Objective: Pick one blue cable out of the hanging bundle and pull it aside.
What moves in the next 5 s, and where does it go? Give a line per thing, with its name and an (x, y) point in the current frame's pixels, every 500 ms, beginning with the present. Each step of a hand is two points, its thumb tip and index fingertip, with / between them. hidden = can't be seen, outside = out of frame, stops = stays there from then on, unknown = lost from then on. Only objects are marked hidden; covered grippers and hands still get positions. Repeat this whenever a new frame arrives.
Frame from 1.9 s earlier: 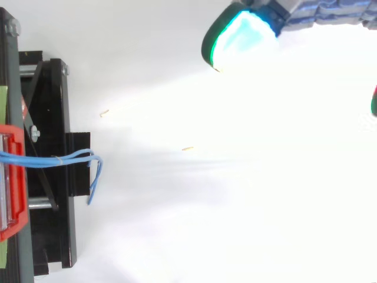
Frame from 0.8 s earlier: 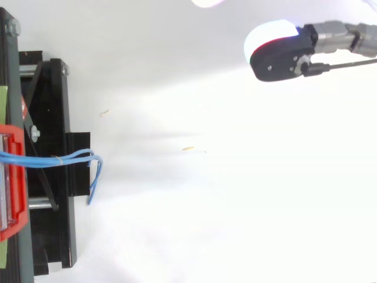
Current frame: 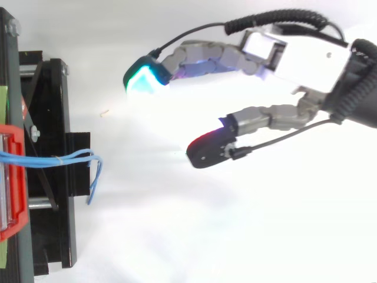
blue cable: (56, 159) (56, 159) (56, 159) (56, 159) (56, 159) (56, 159) (61, 166) (63, 170) (64, 170) (64, 167) (67, 159)
blue cable: (60, 162) (60, 162) (60, 162) (60, 162) (60, 162) (60, 162) (62, 169) (64, 172) (65, 172) (66, 169) (69, 161)
blue cable: (58, 163) (58, 163) (58, 163) (58, 163) (58, 163) (58, 163) (61, 170) (62, 173) (63, 173) (64, 170) (67, 163)
robot hand with glowing fingertips: (186, 145)/(141, 106) (158, 136)/(120, 96) (127, 150)/(87, 108) (115, 163)/(74, 120) (112, 173)/(70, 131) (103, 184)/(61, 145) (101, 200)/(59, 172) (101, 200)/(70, 184) (97, 196)/(70, 189) (92, 188)/(65, 188) (89, 170)/(61, 177)

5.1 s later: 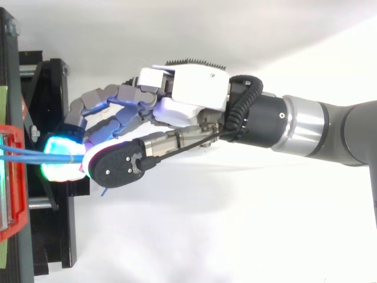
blue cable: (68, 157) (72, 161) (73, 154) (73, 148) (74, 141) (78, 134) (82, 127) (85, 120) (82, 120) (83, 119) (84, 115)
blue cable: (70, 159) (74, 163) (74, 157) (75, 150) (75, 144) (79, 138) (82, 131) (85, 125) (80, 125) (82, 124) (82, 121)
blue cable: (67, 161) (71, 165) (71, 158) (72, 152) (73, 146) (76, 140) (79, 133) (81, 127) (78, 127) (80, 126) (81, 124)
robot hand with glowing fingertips: (89, 166)/(59, 175) (83, 168)/(54, 180) (85, 164)/(59, 173) (87, 159)/(64, 166) (90, 154)/(69, 159) (95, 150)/(73, 152) (100, 145)/(78, 144) (105, 141)/(82, 137) (100, 128)/(85, 137) (99, 129)/(86, 136) (101, 129)/(90, 131)

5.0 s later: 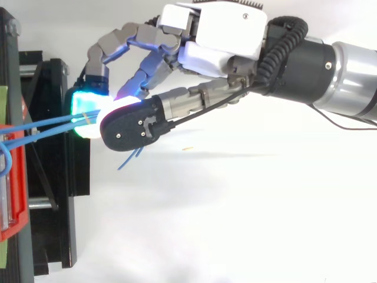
blue cable: (84, 115) (93, 112) (91, 113) (91, 112) (91, 112) (89, 115) (95, 111) (90, 113) (88, 113) (88, 118) (88, 123)
blue cable: (82, 121) (88, 123) (87, 123) (88, 121) (87, 121) (83, 124) (77, 137) (67, 139) (59, 140) stops
blue cable: (81, 124) (88, 133) (86, 133) (86, 132) (69, 137) (70, 135) (58, 135) (61, 136) stops
robot hand with glowing fingertips: (101, 129)/(90, 131) (117, 146)/(100, 125) (117, 142)/(97, 126) (112, 127)/(97, 124) (107, 119)/(97, 126) (109, 125)/(96, 127) (120, 141)/(95, 125) (114, 121)/(94, 124) (109, 120)/(97, 125) (117, 125)/(106, 129) (125, 131)/(115, 132)

